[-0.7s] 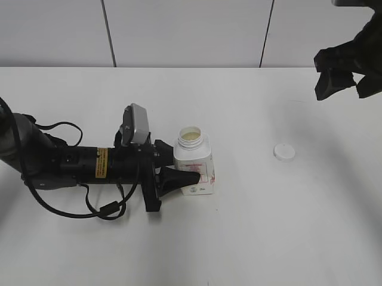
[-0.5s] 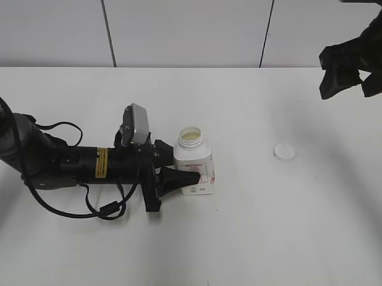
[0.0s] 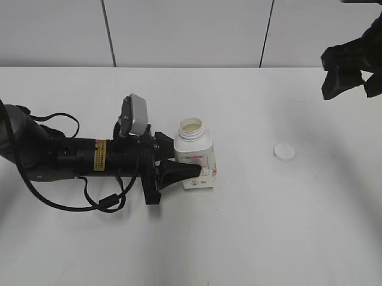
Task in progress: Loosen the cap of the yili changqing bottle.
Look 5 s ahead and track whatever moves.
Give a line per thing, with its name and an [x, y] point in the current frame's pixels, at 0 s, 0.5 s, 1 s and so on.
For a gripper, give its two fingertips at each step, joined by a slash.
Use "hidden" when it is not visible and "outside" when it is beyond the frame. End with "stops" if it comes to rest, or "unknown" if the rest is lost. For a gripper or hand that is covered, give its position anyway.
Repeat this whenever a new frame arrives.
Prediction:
white yili changqing bottle: [195, 155] [194, 163] stops
robot's left gripper: [200, 161]/[203, 176] [195, 170]/[198, 189] [180, 165]/[182, 191] [138, 112]/[147, 135] [51, 76]/[77, 93] [19, 93]/[48, 106] [15, 88]/[46, 95] outside/[26, 102] outside outside outside
robot's right gripper: [324, 96]/[360, 94] [324, 96]/[360, 94] [326, 93]/[363, 91] [328, 96]/[365, 93] [333, 79]/[370, 76] [357, 32]/outside outside outside outside outside outside

